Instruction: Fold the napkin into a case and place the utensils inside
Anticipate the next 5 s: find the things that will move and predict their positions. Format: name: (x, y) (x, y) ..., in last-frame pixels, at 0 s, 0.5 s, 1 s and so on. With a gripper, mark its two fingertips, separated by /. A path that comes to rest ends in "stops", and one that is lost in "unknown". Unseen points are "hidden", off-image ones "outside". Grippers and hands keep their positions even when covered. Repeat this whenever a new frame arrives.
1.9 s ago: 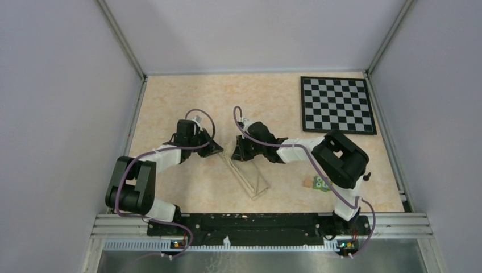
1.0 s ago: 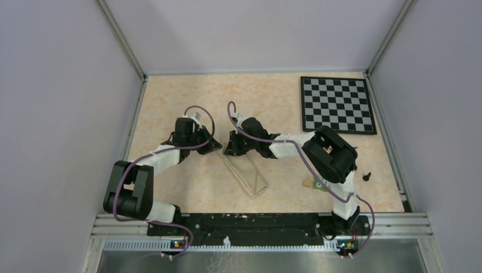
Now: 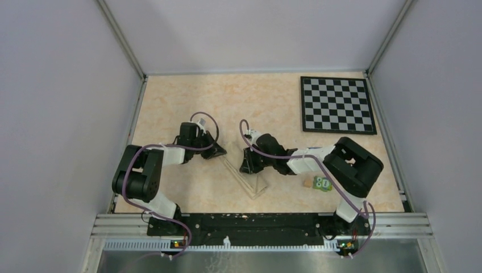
robot's left gripper: (226, 152)/(226, 152) (222, 150)/(226, 147) (202, 139)/(211, 132) (195, 144)/(205, 137) (184, 141)/(196, 134) (186, 142)/(198, 135) (214, 154)/(224, 149) (232, 150)/(241, 145) (237, 146)/(245, 142) stops
robot's right gripper: (240, 170)/(243, 169) (233, 174)/(243, 164) (232, 179)/(239, 171) (237, 172)/(237, 172) (218, 171)/(218, 171) (233, 170)/(233, 170) (251, 167)/(252, 168) (257, 161)/(262, 160) (261, 183)/(262, 183) (252, 181)/(256, 180) (257, 185)/(261, 183)

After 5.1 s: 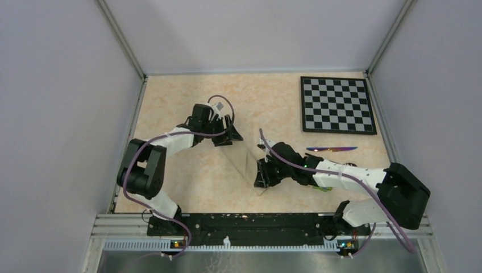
beige cloth napkin: (246, 166) (246, 166) (247, 164) (248, 159) (249, 154) (249, 149) (247, 143) (250, 136) (271, 123) (279, 120) (279, 119)
robot's left gripper: (232, 143)/(242, 139) (233, 141)/(241, 136) (232, 143)/(240, 138) (220, 153)/(231, 149) (223, 155)/(236, 156) (226, 147)/(241, 150) (229, 145)/(244, 146) (233, 153)/(244, 152) (269, 138)/(278, 136) (273, 138)/(286, 133) (249, 116)/(262, 120)
robot's right gripper: (255, 184)/(259, 182) (258, 189)/(262, 188) (263, 186)/(268, 185) (268, 155)/(276, 153) (274, 160)/(285, 158) (267, 163)/(274, 164) (264, 119)/(272, 120) (279, 126)/(288, 126) (289, 125)/(300, 125) (297, 128)/(309, 128) (322, 132)/(336, 142)

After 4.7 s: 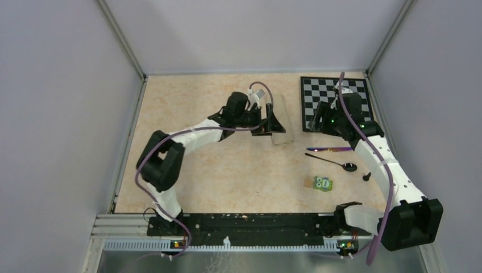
iridescent knife: (331, 149) (331, 149) (331, 149) (331, 149) (331, 148) (332, 140) (332, 116) (301, 74) (279, 82) (273, 89) (274, 100)
robot's left gripper: (273, 133)/(285, 130) (228, 112)/(243, 116) (218, 122)/(236, 126) (215, 122)/(233, 126) (214, 123)/(232, 127) (213, 126)/(229, 128) (232, 139)/(243, 138) (266, 146)/(272, 147) (277, 144)/(280, 145) stops
robot's right gripper: (310, 125)/(324, 128) (326, 134)/(336, 147) (323, 139)/(329, 149) (326, 145)/(329, 152) (328, 150)/(328, 151) (330, 150)/(330, 151) (332, 115)/(333, 116) (298, 79)/(299, 79) (276, 87)/(277, 87) (272, 96)/(273, 96) (274, 106)/(275, 105)

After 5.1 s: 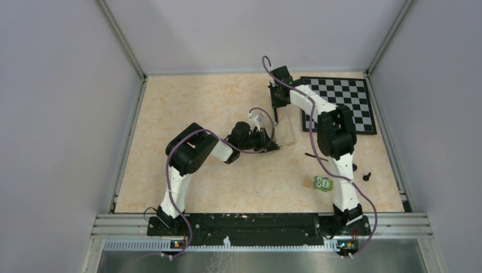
iridescent knife: (274, 104) (275, 112) (276, 118) stops
black spoon: (332, 161) (332, 161) (332, 161) (332, 161) (332, 161) (332, 161) (332, 161) (332, 161) (331, 161) (333, 153) (306, 121)
robot's left gripper: (277, 147)/(278, 147) (277, 147)/(278, 147) (277, 146)/(278, 145) (277, 145)/(278, 145) (275, 145)/(279, 145) (257, 160)/(264, 160) (248, 148)/(258, 151) (243, 148)/(253, 152) (242, 148)/(253, 152) (251, 152)/(260, 155) (269, 166)/(275, 164)
robot's right gripper: (274, 108)/(275, 107) (276, 115)/(277, 114) (276, 121)/(277, 121) (276, 122)/(277, 122) (274, 123)/(280, 123) (297, 116)/(314, 117) (332, 150)/(339, 167) (335, 161)/(336, 170) (334, 163)/(334, 164) (343, 148)/(343, 148) (313, 79)/(313, 79)

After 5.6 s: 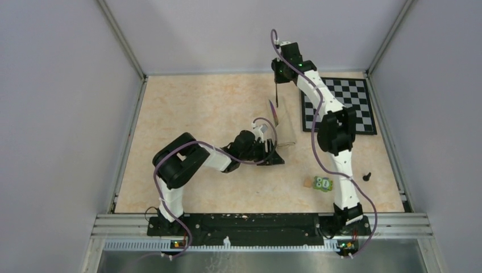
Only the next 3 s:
black spoon: (276, 84) (279, 95) (279, 105) (279, 115) (279, 119) stops
robot's left gripper: (276, 161)/(284, 161) (280, 157)/(286, 157) (283, 154)/(288, 154) (281, 150)/(286, 150) (279, 150)/(286, 150) (259, 151)/(270, 152) (213, 110)/(233, 117)
robot's right gripper: (276, 81)/(276, 81) (277, 91)/(277, 91) (277, 102)/(277, 102) (280, 118)/(280, 118) (279, 117)/(283, 116) (279, 112)/(286, 110) (331, 124)/(352, 117)

